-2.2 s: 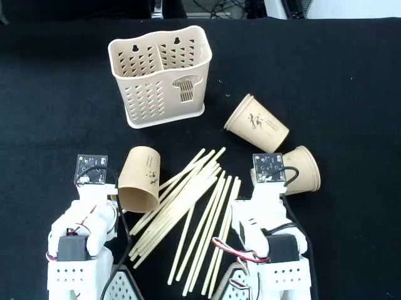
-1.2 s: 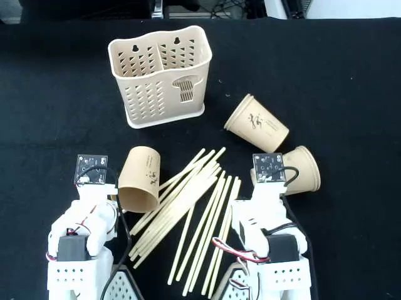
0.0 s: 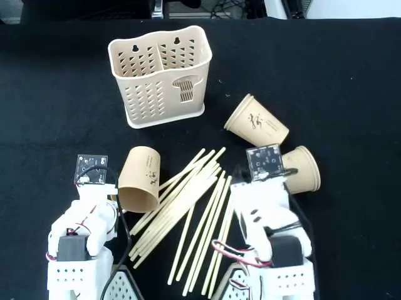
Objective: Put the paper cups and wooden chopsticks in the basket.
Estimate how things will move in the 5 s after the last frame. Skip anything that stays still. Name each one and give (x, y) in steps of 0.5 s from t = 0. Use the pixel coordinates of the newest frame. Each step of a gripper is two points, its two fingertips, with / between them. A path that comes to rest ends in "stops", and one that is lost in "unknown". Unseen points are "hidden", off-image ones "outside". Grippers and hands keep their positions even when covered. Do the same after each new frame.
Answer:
brown paper cup: (287, 172) (287, 172) (287, 172) (286, 172) (284, 173) (279, 176) (280, 183) (289, 188) (287, 186) (283, 181) (290, 171)
right gripper: (238, 166)/(263, 165) (285, 141)/(320, 139) (293, 147)/(323, 146) (300, 152)/(325, 153) (300, 158)/(321, 154) (295, 165)/(312, 154) (291, 182)/(306, 166) (288, 198)/(305, 183) (286, 199)/(306, 186) stops

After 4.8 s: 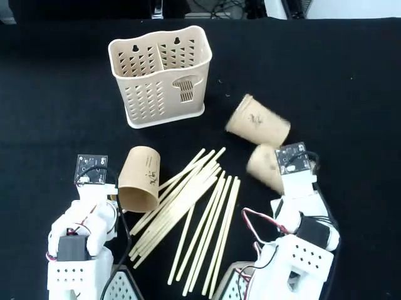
brown paper cup: (279, 171) (306, 171) (320, 167) (332, 181) (327, 189) (320, 192) (307, 178) (311, 178) (314, 181) (314, 186) (303, 192)
double-rimmed brown paper cup: (258, 122) (261, 112) stops
right gripper: (283, 201)/(307, 190) (284, 200)/(306, 187) (290, 207)/(311, 189) (307, 209)/(327, 190) (320, 204)/(339, 185) (325, 198)/(344, 179) (303, 183)/(325, 168) (304, 180)/(326, 165) (313, 184)/(333, 167) (318, 188)/(336, 171) (308, 194)/(325, 177)

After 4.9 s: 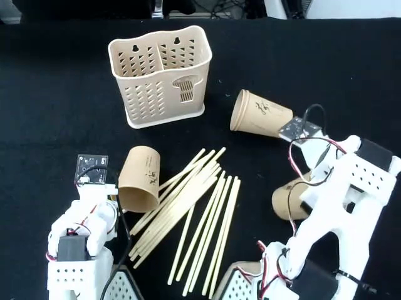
brown paper cup: (303, 193) (305, 189) (308, 188) (312, 187) (316, 185) stops
brown paper cup: (139, 180) (139, 180) (139, 180) (139, 180) (139, 180) (139, 180) (138, 179) (139, 179) (145, 178) (152, 176) (152, 176)
left gripper: (100, 197)/(113, 197) (100, 197)/(113, 197) (100, 197)/(113, 197) (100, 197)/(113, 197) (100, 197)/(113, 197) (99, 196)/(112, 196) (98, 194)/(111, 195) (96, 191)/(111, 192) (89, 180)/(116, 182) (104, 180)/(133, 185) (116, 180)/(146, 188)
right gripper: (308, 195)/(326, 177) (308, 189)/(322, 176) (306, 185)/(322, 171) (304, 181)/(321, 166) (298, 173)/(318, 157) (269, 179)/(289, 165) (241, 185)/(260, 173) (217, 189)/(237, 177) (216, 182)/(238, 171) stops

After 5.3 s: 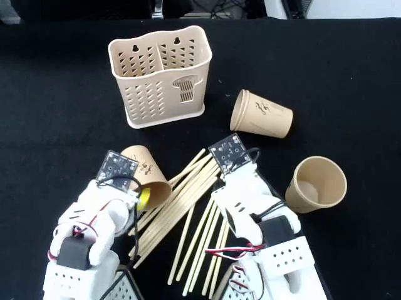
brown paper cup: (145, 178) (140, 178) (138, 176) (130, 162) (152, 165) (145, 152) (145, 149) (151, 152) (159, 158) (177, 163) (218, 140)
left gripper: (122, 181)/(149, 189) (117, 181)/(141, 188) (118, 181)/(125, 184) (106, 172)/(112, 176) (127, 171)/(133, 174) (121, 158)/(127, 163) (121, 156)/(127, 161) (128, 159)/(134, 162) (135, 161)/(145, 164) (128, 157)/(153, 161) (85, 153)/(115, 155)
right gripper: (216, 181)/(239, 171) (216, 181)/(239, 171) (217, 178)/(241, 168) (218, 170)/(244, 156) (195, 173)/(222, 155) (179, 170)/(209, 149) (164, 168)/(195, 143) (164, 167)/(184, 148) (171, 166)/(178, 154) (190, 157)/(194, 145) (236, 134)/(243, 124)

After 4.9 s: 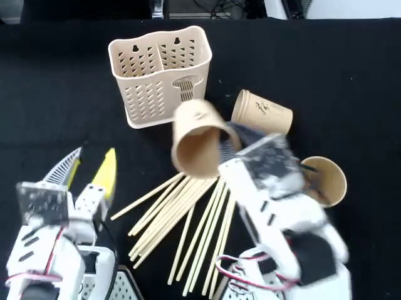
brown paper cup: (204, 139) (274, 144) (318, 146) (317, 166) (315, 180) stops
left gripper: (82, 147)/(113, 148) (96, 179)/(120, 180) stops
right gripper: (221, 134)/(227, 123) (298, 135)/(310, 130) (339, 143)/(350, 141) (336, 162)/(347, 160) (334, 166)/(354, 164) (297, 137)/(327, 135) (251, 105)/(278, 103) (241, 101)/(265, 99) (240, 104)/(262, 101) (235, 107)/(256, 103) (223, 108)/(244, 102)

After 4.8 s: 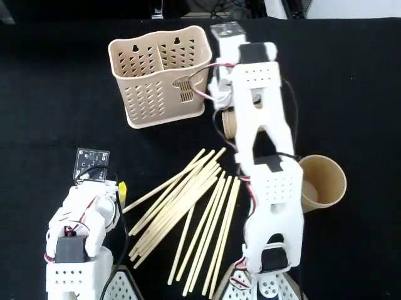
double-rimmed brown paper cup: (252, 115) (256, 114) (257, 115) (258, 114) (254, 114) (253, 114) (250, 115) (250, 116) (249, 116) (248, 119) (246, 137)
right gripper: (225, 109)/(246, 103) (221, 108)/(242, 100) (231, 108)/(251, 100) (238, 109)/(258, 101) (233, 109)/(253, 101) (236, 107)/(256, 99) (236, 106)/(255, 97) (229, 115)/(246, 105) (228, 115)/(243, 105) (230, 117)/(243, 108) (226, 135)/(238, 127)

